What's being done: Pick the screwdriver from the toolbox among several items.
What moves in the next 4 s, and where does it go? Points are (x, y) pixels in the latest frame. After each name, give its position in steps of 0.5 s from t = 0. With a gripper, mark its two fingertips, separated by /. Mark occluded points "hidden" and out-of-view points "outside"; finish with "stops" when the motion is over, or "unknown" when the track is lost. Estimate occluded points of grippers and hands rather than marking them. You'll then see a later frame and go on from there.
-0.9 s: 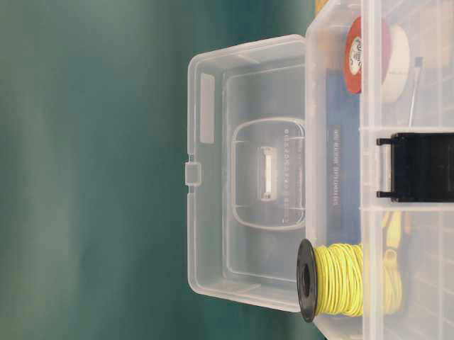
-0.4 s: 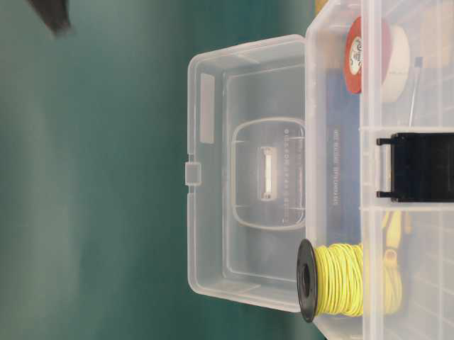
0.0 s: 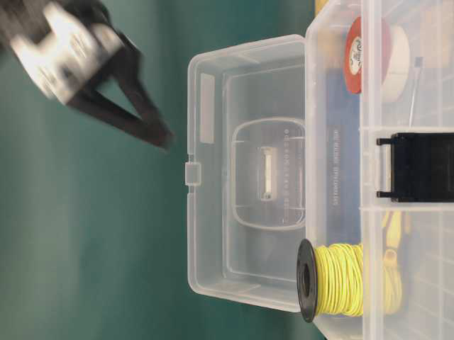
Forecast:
yellow and black screwdriver: (402, 181) (402, 181) (402, 181) (360, 175) (279, 166) hidden hidden hidden hidden
black and white robot gripper: (173, 139)/(167, 149) (327, 186)/(328, 197) (395, 202)/(392, 211) (369, 187)/(367, 196) (294, 173)/(290, 185) outside outside outside (238, 47)/(232, 57)

